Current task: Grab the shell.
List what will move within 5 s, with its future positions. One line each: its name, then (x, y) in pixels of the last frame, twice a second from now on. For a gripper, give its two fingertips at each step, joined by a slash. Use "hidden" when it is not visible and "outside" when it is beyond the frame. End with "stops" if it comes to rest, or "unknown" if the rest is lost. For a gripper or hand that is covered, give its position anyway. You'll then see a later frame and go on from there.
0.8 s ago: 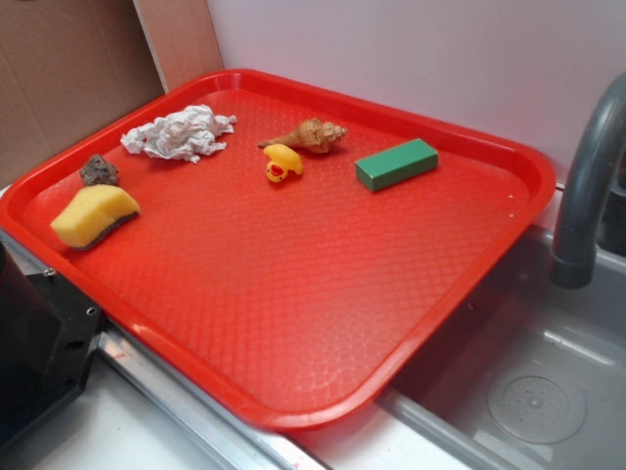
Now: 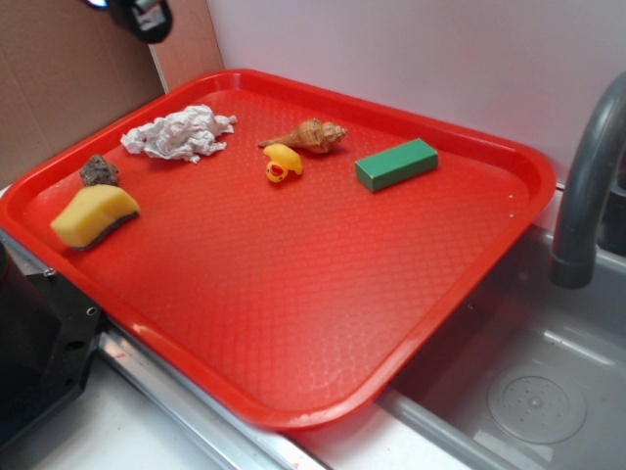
brown spiral seashell: (310, 137) (310, 137) (310, 137) (310, 137) (323, 139) (338, 141) (345, 140) stops
yellow rubber duck: (283, 163) (283, 163) (283, 163) (283, 163) (283, 163) (282, 169) (281, 183) stops
robot's right gripper: (111, 12)/(157, 36) (232, 44)/(264, 69) (277, 93)/(313, 124) (287, 93)/(326, 124) (299, 142)/(332, 174) (321, 143)/(346, 171) (277, 78)/(292, 88) (242, 47)/(262, 57) (308, 94)/(356, 117) (332, 114)/(388, 134) (331, 121)/(385, 138)

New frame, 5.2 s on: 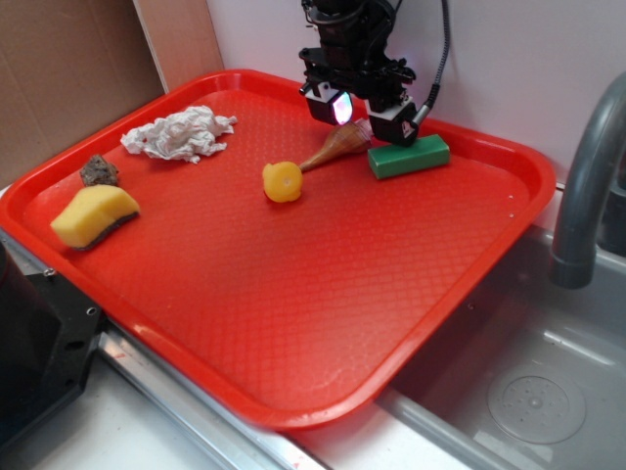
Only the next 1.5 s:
brown spiral seashell: (345, 140) (274, 156) (225, 139) (208, 126)
yellow rubber duck: (283, 181) (280, 191) (274, 193) (275, 196)
green rectangular block: (409, 157) (342, 168) (326, 175) (326, 175)
robot's right gripper: (332, 126)/(380, 139) (276, 149)/(303, 155) (251, 109)/(278, 115) (247, 105)/(274, 116)

